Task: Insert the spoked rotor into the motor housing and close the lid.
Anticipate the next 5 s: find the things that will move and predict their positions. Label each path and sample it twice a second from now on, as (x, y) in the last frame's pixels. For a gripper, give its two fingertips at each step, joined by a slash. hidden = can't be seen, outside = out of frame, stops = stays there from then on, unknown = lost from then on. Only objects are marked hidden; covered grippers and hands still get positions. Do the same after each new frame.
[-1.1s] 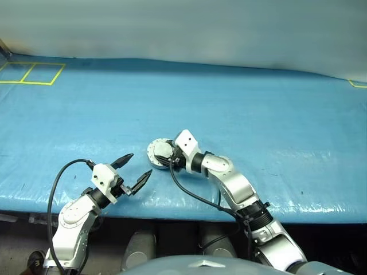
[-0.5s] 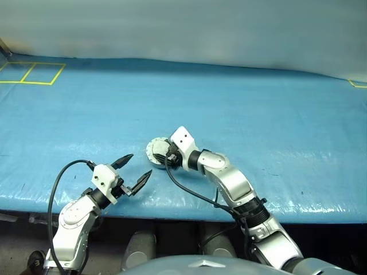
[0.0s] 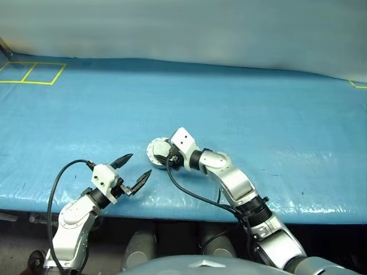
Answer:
round silver lid: (160, 150) (161, 151) (161, 151) (161, 151) (163, 151) (164, 151) (164, 151) (163, 150) (161, 149) (167, 129) (161, 120)
silver motor housing: (161, 154) (161, 154) (161, 154) (161, 154) (163, 154) (165, 155) (164, 154) (164, 153) (162, 152) (167, 132) (161, 123)
left gripper: (133, 154)/(152, 170) (134, 154)/(152, 168) (134, 147)/(152, 159) (147, 151)/(149, 152) (150, 151)/(152, 152) (151, 151)/(154, 153) (151, 151)/(153, 153) (150, 152)/(153, 153) (148, 151)/(150, 153) (139, 139)/(140, 141) (152, 130)/(151, 136)
right gripper: (154, 155)/(166, 141) (154, 155)/(166, 140) (154, 156)/(166, 141) (154, 156)/(166, 141) (157, 157)/(170, 140) (163, 156)/(175, 142) (174, 153)/(177, 157) (170, 153)/(173, 158) (172, 149)/(174, 154) (178, 131)/(181, 137) (174, 123)/(176, 129)

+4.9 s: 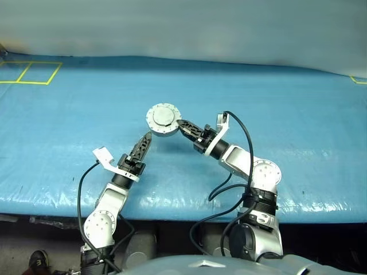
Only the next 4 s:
round silver lid: (163, 117) (150, 128) (148, 131) (141, 139) (87, 135) (79, 138) stops
silver motor housing: (164, 121) (150, 131) (148, 133) (142, 141) (88, 139) (80, 143) stops
left gripper: (150, 132)/(150, 136) (159, 125)/(157, 136) (157, 124)/(155, 136) (152, 133)/(150, 144) (95, 127)/(96, 136) (81, 130)/(84, 140) (83, 117)/(103, 119) (118, 129)/(140, 138) (143, 139)/(161, 154)
right gripper: (176, 121)/(178, 127) (164, 130)/(167, 135) (162, 132)/(165, 137) (170, 121)/(172, 126) (170, 129)/(173, 135) (168, 129)/(171, 135) (170, 124)/(182, 122) (183, 135)/(199, 126) (192, 144)/(208, 132)

